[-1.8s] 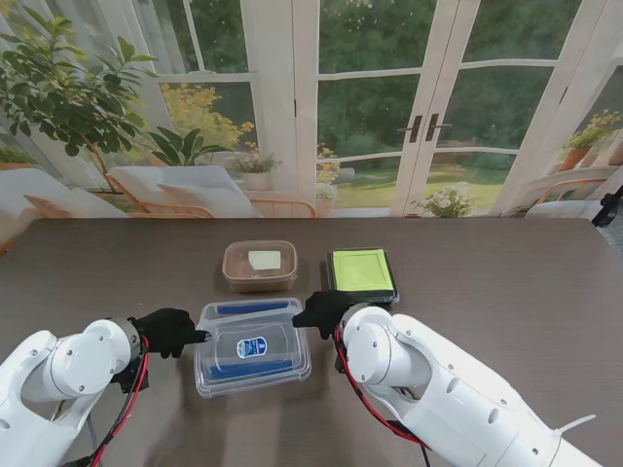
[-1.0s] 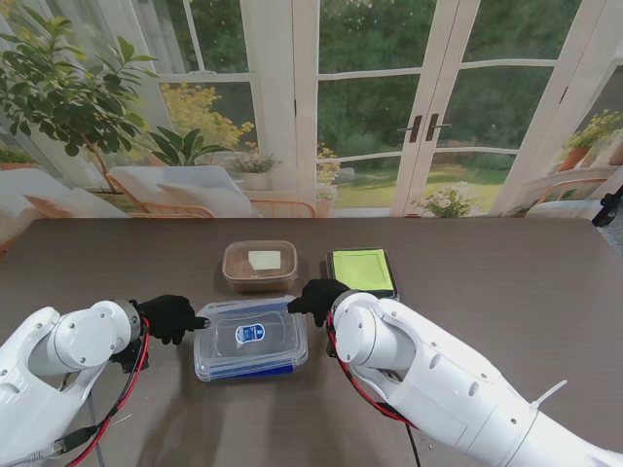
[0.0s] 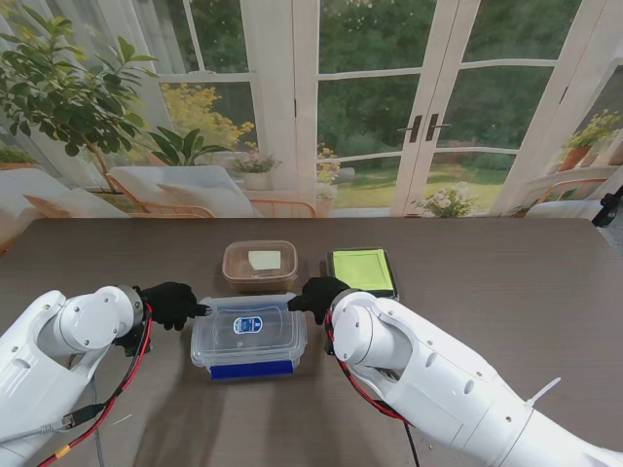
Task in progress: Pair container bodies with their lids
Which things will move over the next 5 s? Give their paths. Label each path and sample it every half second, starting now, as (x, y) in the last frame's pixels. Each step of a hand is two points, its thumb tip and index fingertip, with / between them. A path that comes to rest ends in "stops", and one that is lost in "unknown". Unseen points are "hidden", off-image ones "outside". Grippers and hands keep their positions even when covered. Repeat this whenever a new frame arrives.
right black-gloved robot hand: (288, 305)/(301, 303) (291, 304)/(303, 302) (293, 303)/(305, 300) (295, 302)/(307, 299) (294, 305)/(306, 300) (287, 311)/(297, 304) (283, 308)/(293, 301) (288, 303)/(299, 298) (295, 307)/(306, 302) (298, 314)/(309, 308) (293, 324)/(305, 316)

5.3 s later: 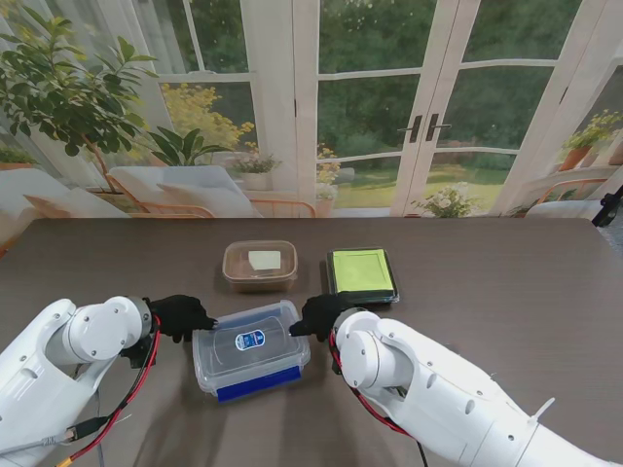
clear lid with blue label: (250, 344) (247, 354) (245, 360) (246, 361) (247, 361) (245, 364) (242, 368) (239, 371) (235, 370) (231, 372) (229, 375)
clear container body with blue latches: (252, 352) (249, 361) (248, 366) (249, 367) (250, 368) (248, 371) (245, 375) (243, 378) (239, 377) (235, 378) (232, 380)
left black-gloved robot hand: (217, 324)/(205, 323) (217, 339)/(203, 336) (217, 346)/(203, 342) (218, 348)/(204, 343) (219, 349)/(205, 344) (218, 352)/(203, 347) (216, 358)/(200, 352) (214, 365)/(197, 358) (212, 368)/(193, 360) stops
right black-gloved robot hand: (289, 331)/(303, 322) (282, 332)/(295, 321) (284, 322)/(296, 311) (300, 326)/(315, 317) (301, 345)/(317, 337) (294, 355)/(307, 345) (290, 355)/(301, 342) (283, 350)/(293, 336) (274, 343)/(284, 327) (268, 338)/(276, 321) (265, 337)/(272, 320)

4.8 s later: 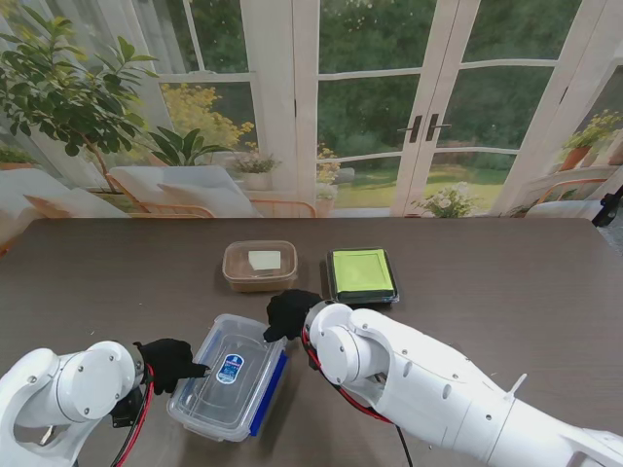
left black-gloved robot hand: (209, 371)/(192, 361) (211, 371)/(193, 360) (207, 372)/(191, 360) (199, 362)/(184, 348) (228, 338)/(217, 322) (257, 352)/(250, 325) (257, 371)/(251, 327) (255, 377)/(250, 330) (255, 378)/(249, 332) stops
right black-gloved robot hand: (265, 337)/(272, 320) (266, 337)/(274, 320) (266, 334)/(275, 318) (272, 323)/(285, 309) (298, 320)/(311, 310) (300, 337)/(317, 330) (286, 349)/(304, 346) (274, 349)/(293, 355) (270, 355)/(291, 361) stops

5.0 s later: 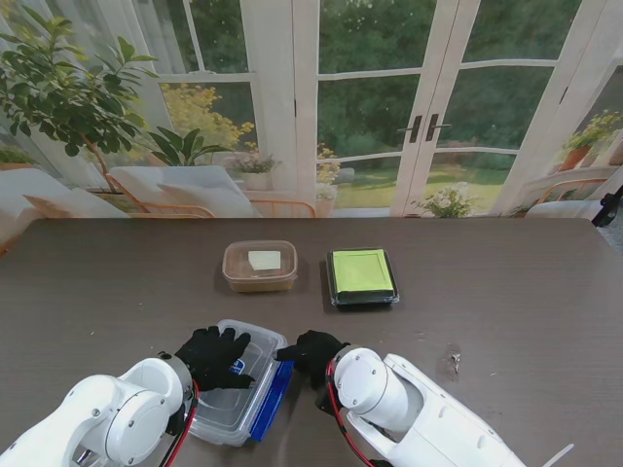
clear lid with blue label: (228, 378) (227, 380) (227, 381) (226, 382) (224, 382) (223, 383) (222, 385) (220, 386) (215, 393) (208, 399) (209, 397)
clear container body with blue latches: (232, 384) (231, 386) (230, 387) (228, 387) (227, 388) (226, 389) (225, 390) (223, 392) (218, 398) (211, 404) (212, 403)
left black-gloved robot hand: (255, 382)/(247, 335) (255, 383)/(247, 337) (254, 384)/(246, 338) (255, 385)/(246, 339) (253, 385)/(244, 340) (253, 386)/(244, 340) (252, 388)/(243, 341) (250, 389)/(241, 342) (239, 397)/(232, 348) (226, 407)/(220, 356) (233, 401)/(222, 351)
right black-gloved robot hand: (274, 355)/(293, 364) (266, 354)/(286, 362) (261, 364)/(283, 367) (257, 368)/(281, 369) (254, 370)/(278, 369) (253, 372)/(277, 369) (253, 374)/(276, 370) (251, 376)/(275, 370) (245, 381)/(269, 373) (238, 386)/(264, 375) (238, 384)/(263, 373)

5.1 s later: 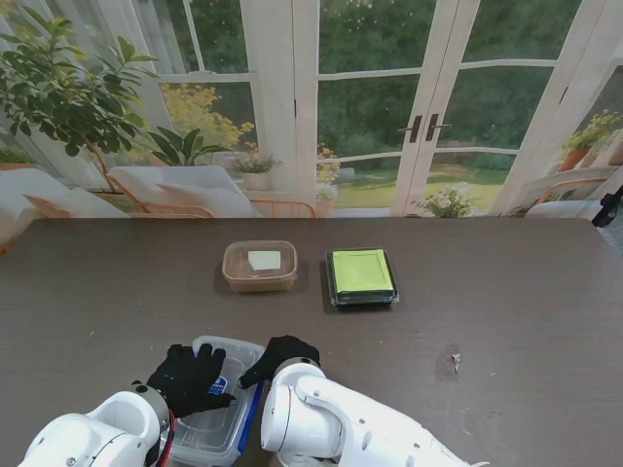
clear lid with blue label: (209, 397) (215, 381) stops
clear container body with blue latches: (212, 403) (218, 388) stops
left black-gloved robot hand: (235, 400)/(222, 350) (239, 384)/(227, 337) stops
right black-gloved robot hand: (238, 383)/(263, 373) (243, 369)/(267, 361) (244, 366)/(267, 359) (243, 365)/(267, 358) (243, 366)/(266, 357) (243, 368)/(266, 356) (242, 369)/(266, 355) (241, 368)/(265, 353) (241, 367)/(265, 351) (241, 366)/(266, 350) (246, 364)/(272, 345)

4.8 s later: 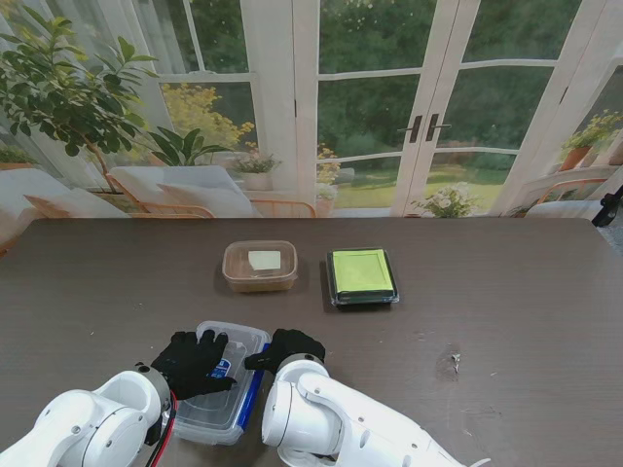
clear lid with blue label: (216, 377) (216, 377) (216, 377) (216, 377) (216, 377) (216, 377) (216, 377) (227, 372) (243, 363) (254, 356) (257, 354)
clear container body with blue latches: (219, 384) (219, 384) (219, 384) (219, 384) (219, 384) (219, 384) (219, 384) (230, 380) (245, 372) (255, 365) (259, 363)
left black-gloved robot hand: (236, 383)/(225, 335) (237, 382)/(225, 335) (237, 381)/(226, 334) (230, 377)/(224, 334) (220, 382)/(213, 346) (208, 392)/(195, 364) (196, 402)/(177, 382) (212, 391)/(192, 371) (232, 376)/(211, 355) (240, 370)/(220, 349) (241, 374)/(222, 352)
right black-gloved robot hand: (244, 364)/(271, 346) (248, 363)/(274, 343) (259, 362)/(284, 344) (260, 372)/(286, 353) (255, 381)/(282, 361) (246, 390)/(273, 368) (237, 398)/(264, 375) (244, 380)/(271, 357) (255, 357)/(281, 335) (262, 347)/(286, 323) (262, 341)/(284, 316)

